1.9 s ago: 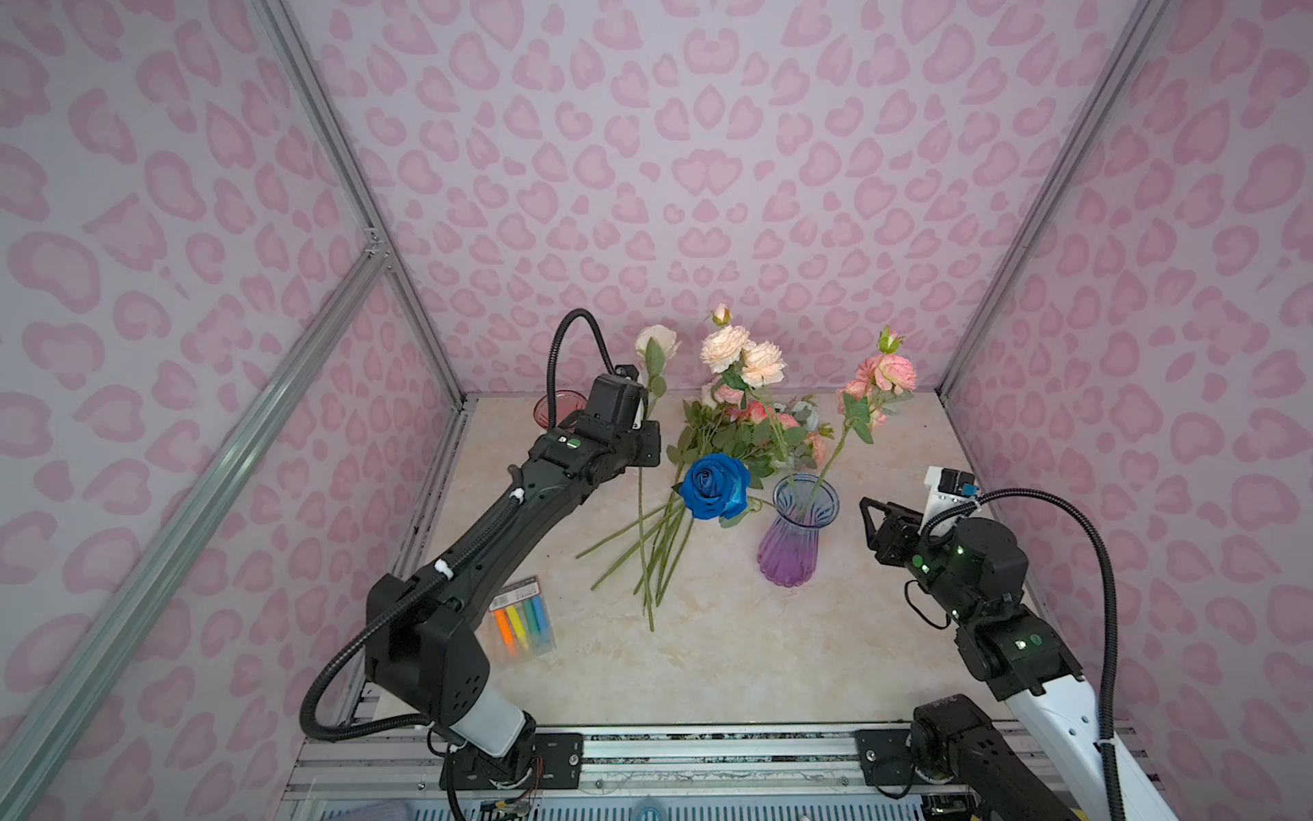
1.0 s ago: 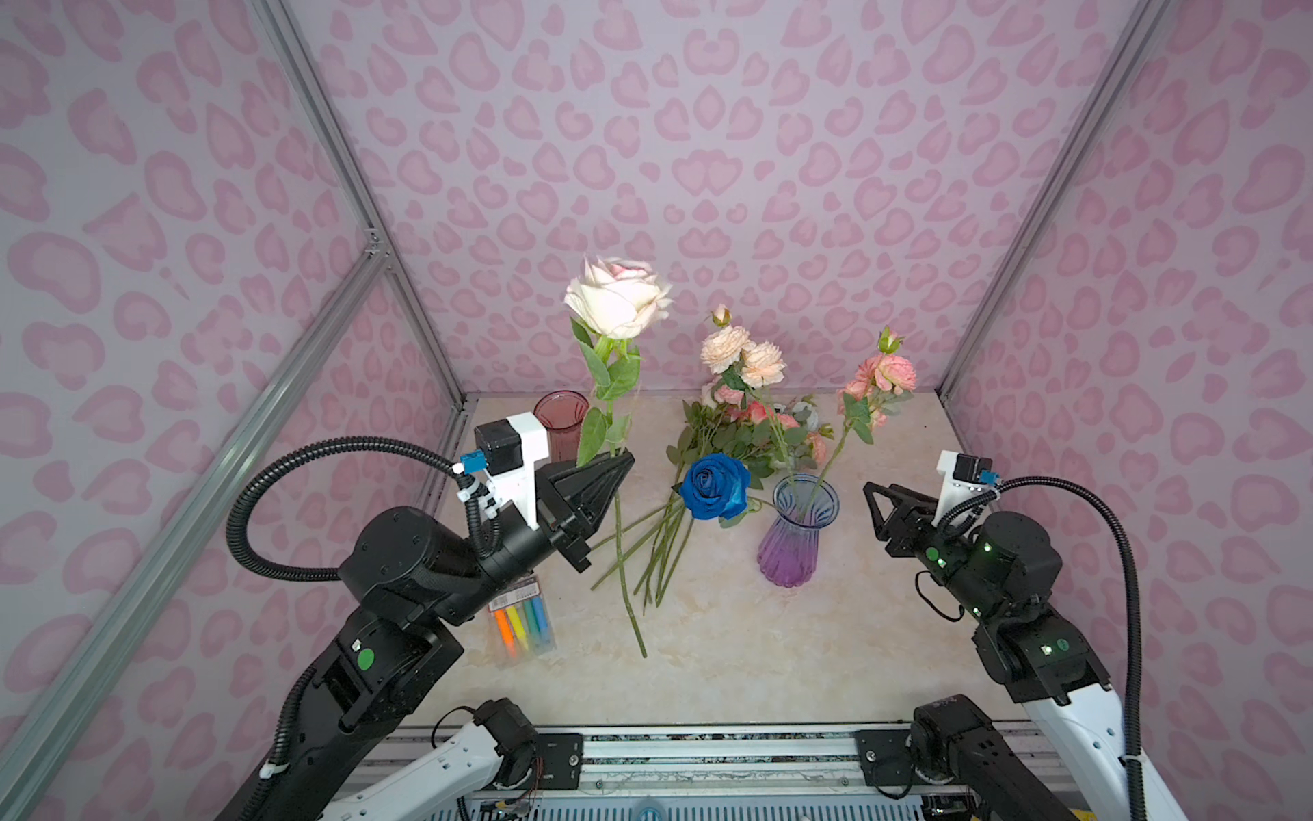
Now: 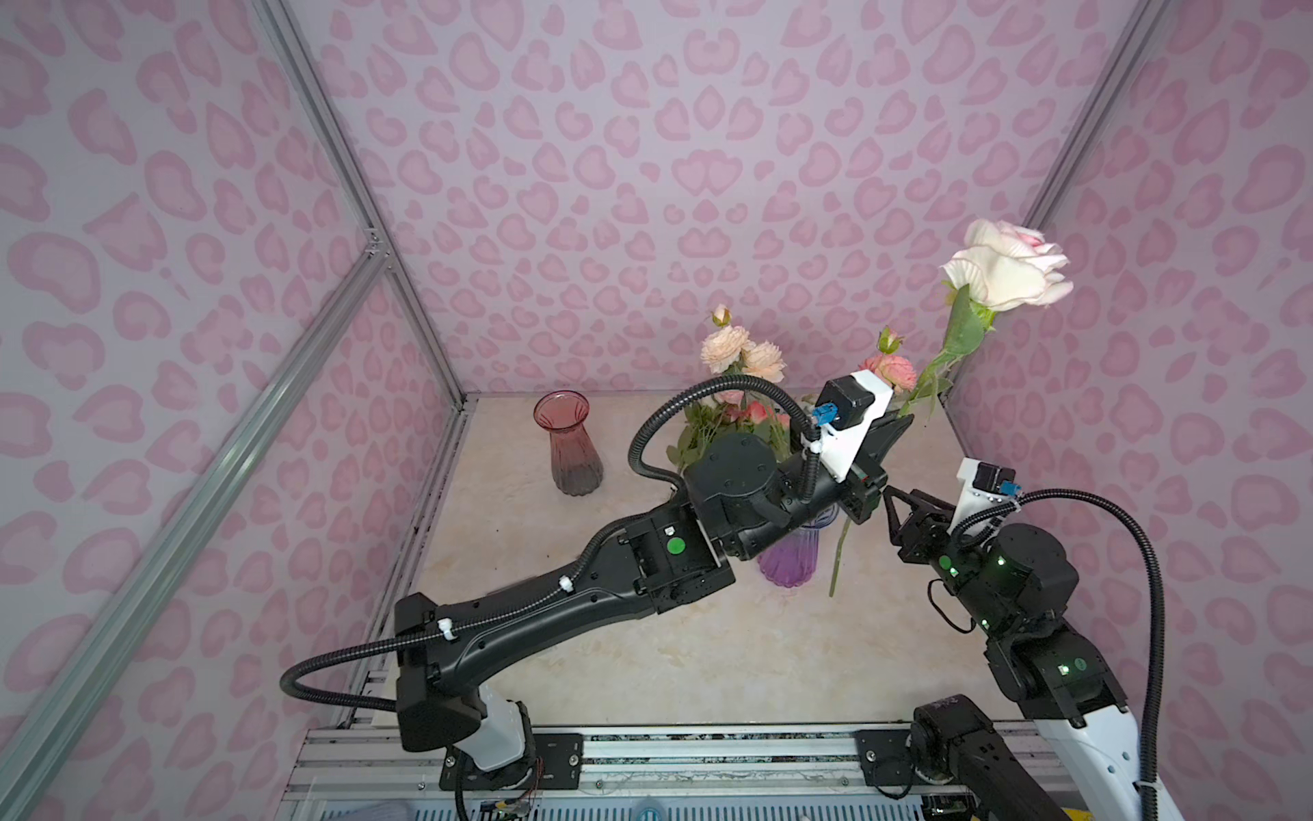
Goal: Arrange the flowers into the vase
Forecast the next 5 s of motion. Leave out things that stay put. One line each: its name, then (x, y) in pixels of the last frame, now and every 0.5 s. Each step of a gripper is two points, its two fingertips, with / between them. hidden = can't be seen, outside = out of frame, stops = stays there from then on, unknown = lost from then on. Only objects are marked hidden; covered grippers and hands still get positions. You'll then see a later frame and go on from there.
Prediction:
white rose: (946, 363) (971, 336) (973, 333) (972, 339) (941, 350) (900, 404) (884, 427) stops
robot's left gripper: (908, 415)/(912, 419) (918, 374)/(922, 377) (918, 359)/(923, 362) (916, 361)/(920, 364) (895, 370)/(899, 372) (852, 411)/(886, 430) (851, 373)/(909, 406) (547, 417)/(595, 420) (583, 494)/(609, 489) (666, 479)/(688, 480) (680, 495)/(697, 502)
robot's right gripper: (885, 488)/(908, 492) (889, 490)/(913, 494) (888, 495)/(912, 499) (888, 495)/(912, 499) (888, 498)/(912, 502) (881, 501)/(906, 505) (880, 500)/(904, 504) (881, 502)/(906, 506) (876, 507)/(900, 512) (871, 514)/(894, 519) (870, 516)/(894, 521)

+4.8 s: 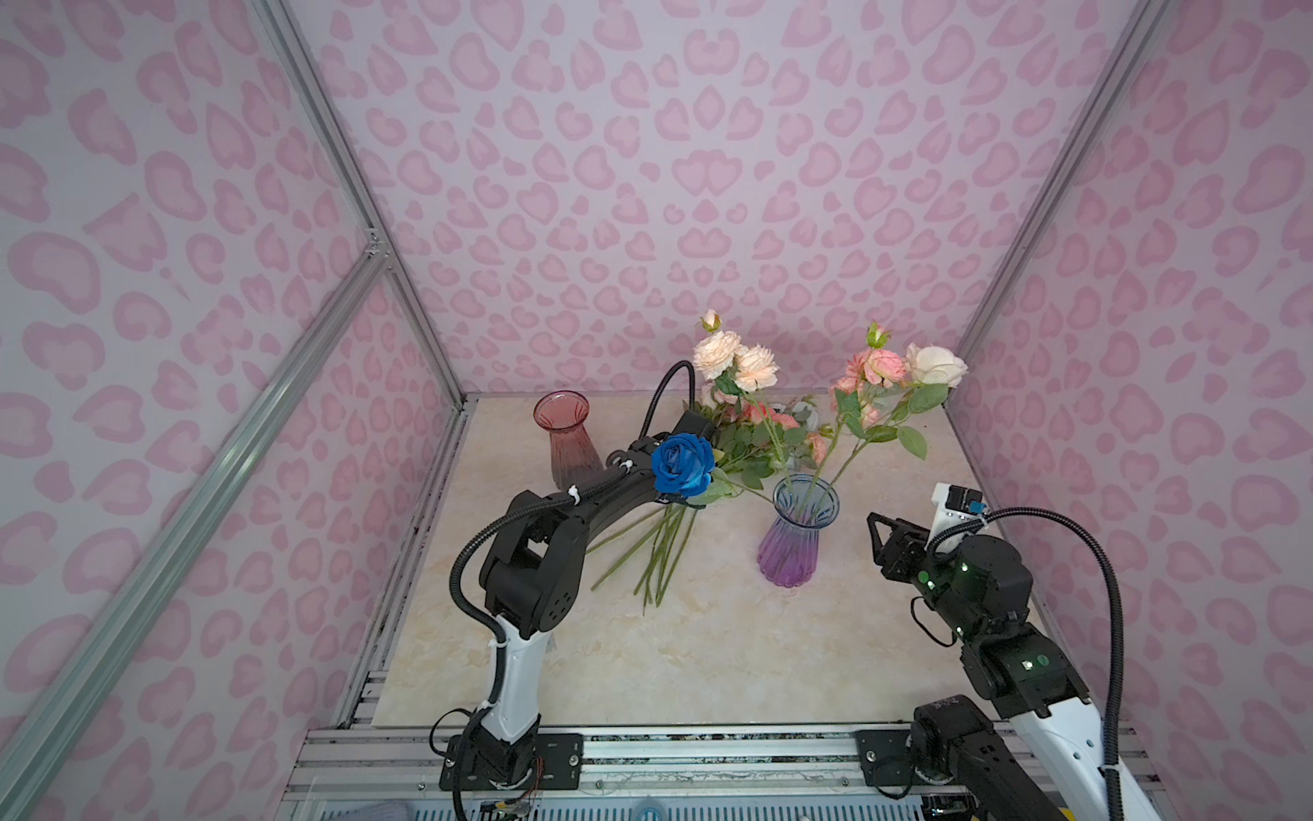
pink flower spray with green bud: (714, 460) (714, 460) (714, 459) (713, 456) (712, 453) (710, 445) (702, 422) (654, 351) (596, 262) (678, 303) (679, 288)
robot's left gripper: (682, 487)/(702, 493) (681, 501)/(693, 507) (675, 503)/(689, 510) (679, 500)/(688, 505) (683, 503)/(685, 503) (690, 485)/(692, 486) (672, 460)/(674, 461) (618, 417)/(621, 417) (562, 411)/(564, 412) (611, 461)/(613, 463) (612, 473)/(614, 475)
robot's right gripper: (870, 516)/(893, 521) (871, 515)/(894, 521) (872, 515)/(895, 521) (872, 514)/(896, 520) (874, 510)/(898, 516) (874, 509)/(898, 515) (876, 508)/(901, 514) (880, 491)/(905, 496) (866, 468)/(889, 469) (734, 453)/(756, 430) (612, 410)/(638, 388)

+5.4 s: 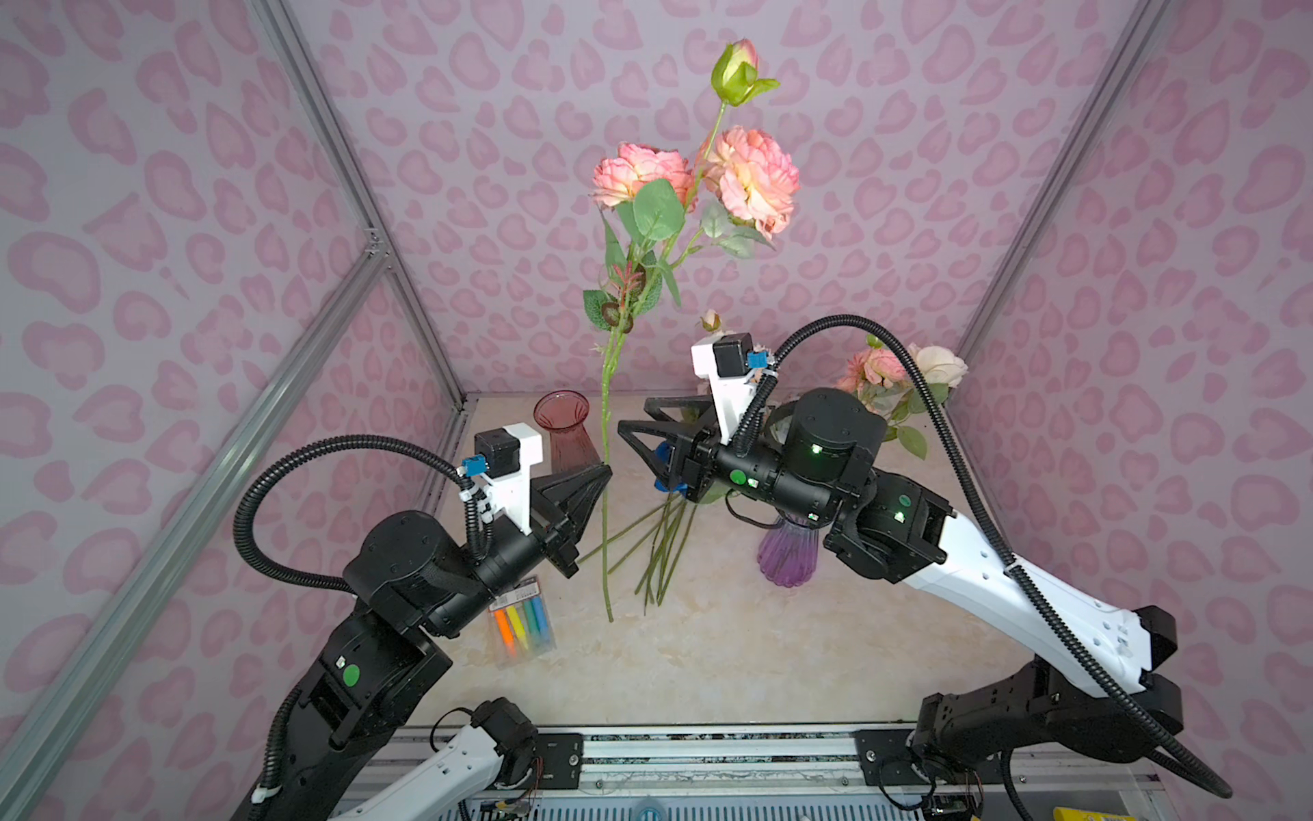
pink flower spray with green bud: (675, 271) (688, 284) (709, 271) (796, 246) (940, 234) (918, 249) (872, 330) (827, 380) (785, 376) (766, 376) (767, 376)
robot's left gripper: (609, 466)/(611, 468) (622, 458)/(624, 459) (611, 458)/(623, 465) (536, 457)/(585, 482) (546, 466)/(596, 480) (563, 493)/(609, 498) (577, 503)/(621, 506) (591, 503)/(633, 502) (633, 493)/(660, 493) (686, 484)/(708, 491) (683, 483)/(694, 488)
robot's right gripper: (622, 424)/(646, 404) (610, 418)/(635, 397) (606, 410)/(607, 409) (691, 422)/(692, 421) (841, 388)/(843, 387) (847, 342)/(849, 341) (805, 425)/(808, 424) (809, 445)/(833, 441) (840, 464)/(864, 461) (866, 490)/(892, 488) (869, 493)/(896, 491)

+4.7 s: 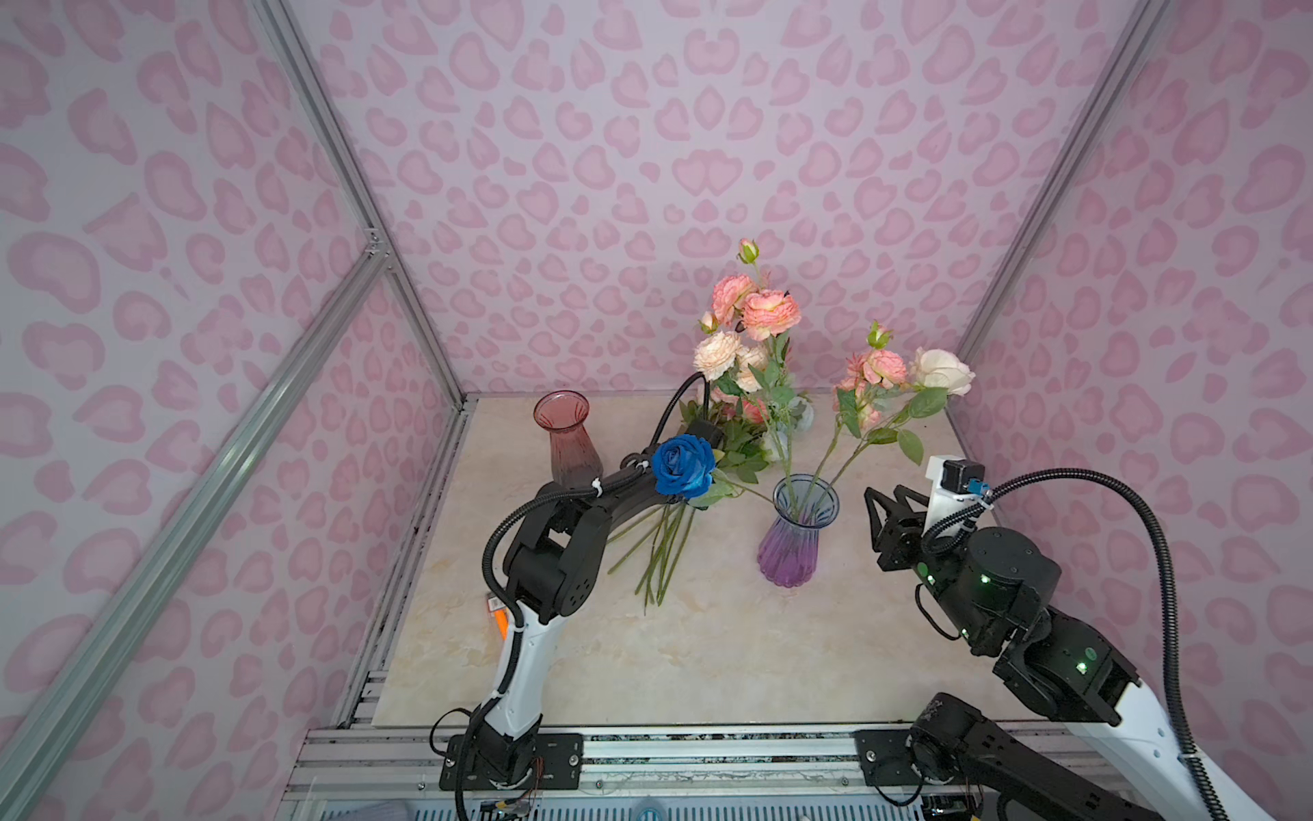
pale blue rose: (706, 488) (705, 485) (704, 482) (685, 469) (622, 432) (550, 388) (574, 353) (597, 357) (655, 369) (761, 372) (958, 306)
robot's left gripper: (684, 484)/(705, 493) (687, 484)/(692, 487) (692, 476)/(694, 477) (687, 469)/(689, 470) (630, 450)/(632, 450) (549, 449)/(552, 449) (569, 433)/(572, 434) (592, 439)/(594, 440) (571, 433)/(607, 456) (512, 445)/(563, 453) (522, 471)/(568, 461)
robot's right gripper: (867, 490)/(894, 489) (868, 493)/(894, 492) (868, 495)/(894, 493) (871, 487)/(898, 486) (866, 473)/(892, 471) (791, 434)/(819, 421) (605, 426)/(636, 398) (572, 393)/(587, 383) (573, 394)/(575, 393) (709, 421)/(710, 420) (907, 340)/(909, 340)

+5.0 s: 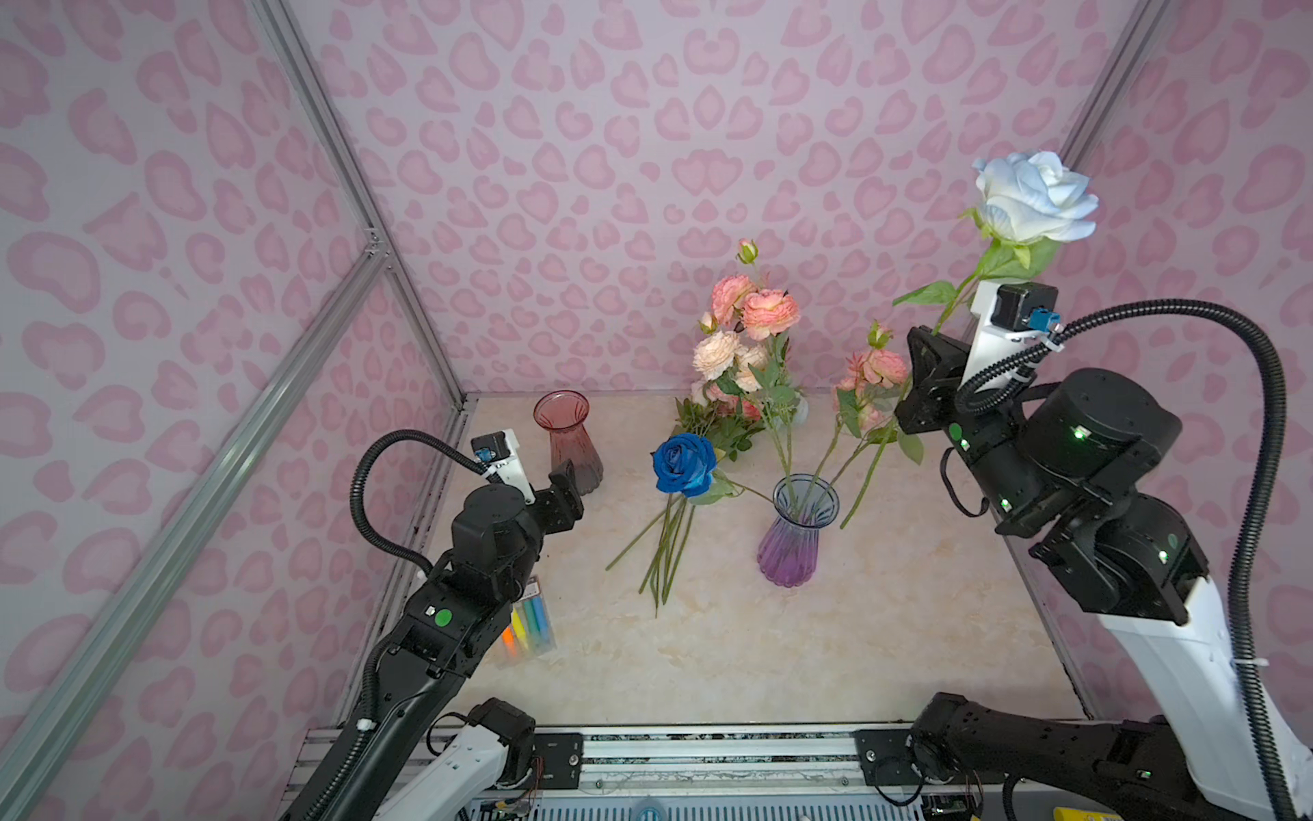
pale blue rose: (970, 302) (853, 333) (833, 401) (824, 411) stops
cream blush rose: (693, 478) (693, 478) (693, 478) (693, 478) (693, 478) (689, 468) (683, 454) (669, 431) (603, 376) (607, 354) (614, 368)
robot's left gripper: (525, 472)/(570, 463) (542, 489)/(584, 479) (567, 491)/(606, 482) (614, 486)/(639, 482) (666, 474)/(679, 473) (672, 472)/(679, 473) (679, 467)/(682, 467) (662, 437)/(664, 437) (600, 419)/(602, 419) (597, 434)/(600, 436) (606, 461)/(609, 463)
robot's right gripper: (907, 333)/(909, 332) (831, 347)/(833, 347) (805, 418)/(824, 416) (854, 443)/(876, 441) (875, 488)/(896, 486) (875, 491)/(897, 490) (862, 488)/(884, 487) (865, 485)/(887, 483) (865, 475)/(886, 473) (736, 460)/(760, 438) (587, 412)/(616, 386)

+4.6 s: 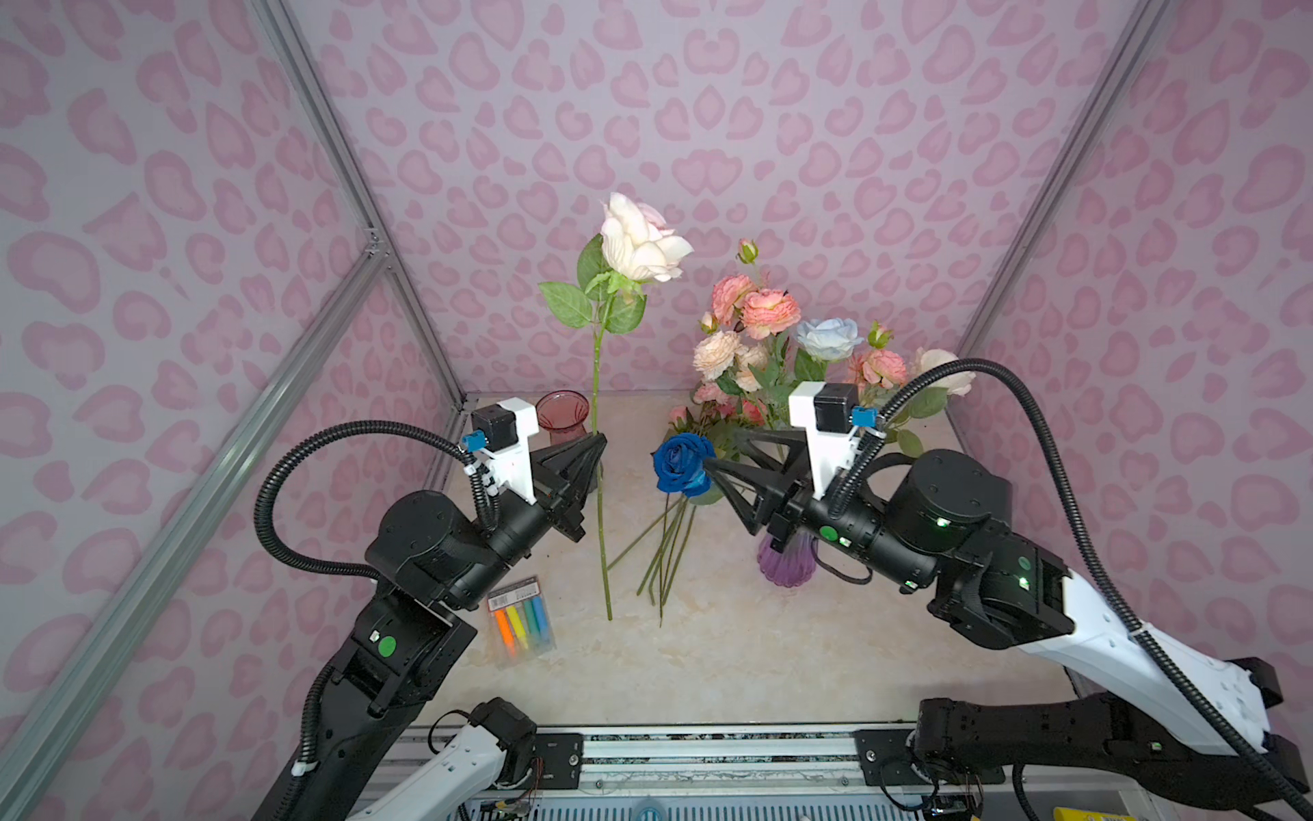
cream blush rose: (611, 353) (614, 370) (659, 367) (820, 345) (892, 329) (857, 376) (801, 415) (783, 419) stops
robot's left gripper: (601, 435)/(603, 437) (607, 464)/(610, 465) (581, 454)/(618, 484) (528, 458)/(578, 472) (557, 460)/(605, 469) (558, 469)/(604, 477) (568, 473)/(612, 481) (578, 480)/(621, 484) (570, 498)/(610, 494) stops
robot's right gripper: (708, 458)/(734, 433) (577, 413)/(604, 391) (588, 406)/(590, 405) (779, 383)/(781, 382) (873, 326)/(875, 326) (845, 361)/(847, 360) (810, 420)/(846, 418) (847, 458)/(884, 456) (811, 584)/(829, 588) (780, 580)/(795, 589) (769, 579)/(782, 590)

